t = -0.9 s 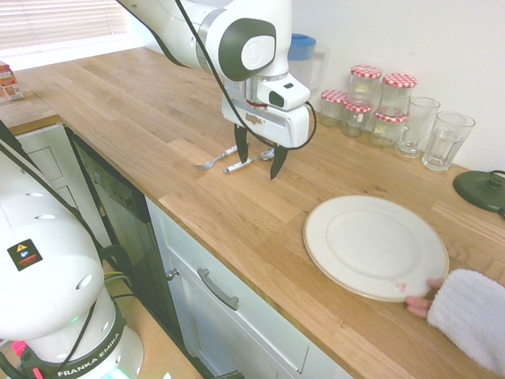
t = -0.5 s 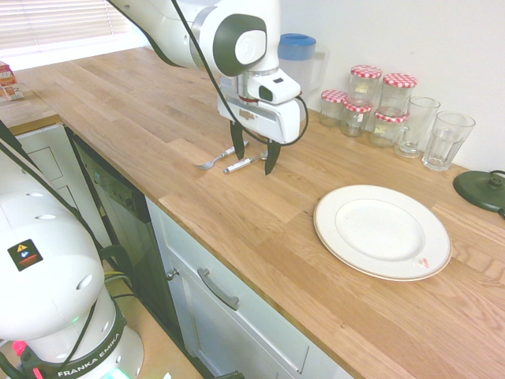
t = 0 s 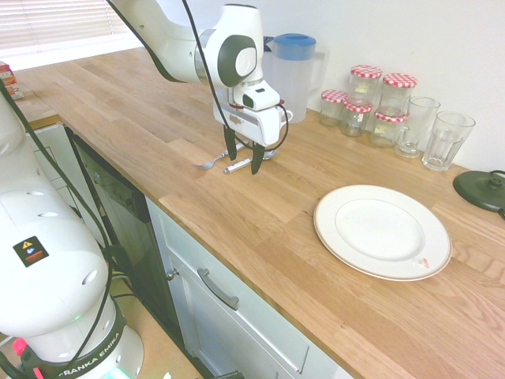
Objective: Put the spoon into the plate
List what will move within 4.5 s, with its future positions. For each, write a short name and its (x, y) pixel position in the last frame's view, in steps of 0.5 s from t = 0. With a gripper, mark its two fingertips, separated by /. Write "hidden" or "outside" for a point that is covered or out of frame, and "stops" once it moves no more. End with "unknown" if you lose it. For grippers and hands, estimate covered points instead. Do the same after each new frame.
spoon with white handle: (250, 161) (250, 161) (250, 161) (251, 161) (257, 162) (301, 179) (345, 196) (381, 210) (385, 215) (390, 219)
robot gripper: (233, 160)/(253, 174) (235, 161)/(254, 174) (236, 162)/(249, 171) (237, 164)/(244, 169) (244, 166)/(249, 170) (287, 184)/(292, 188) (330, 201)/(336, 206) (365, 216)/(372, 222) (369, 219)/(378, 226) (373, 221)/(384, 230)

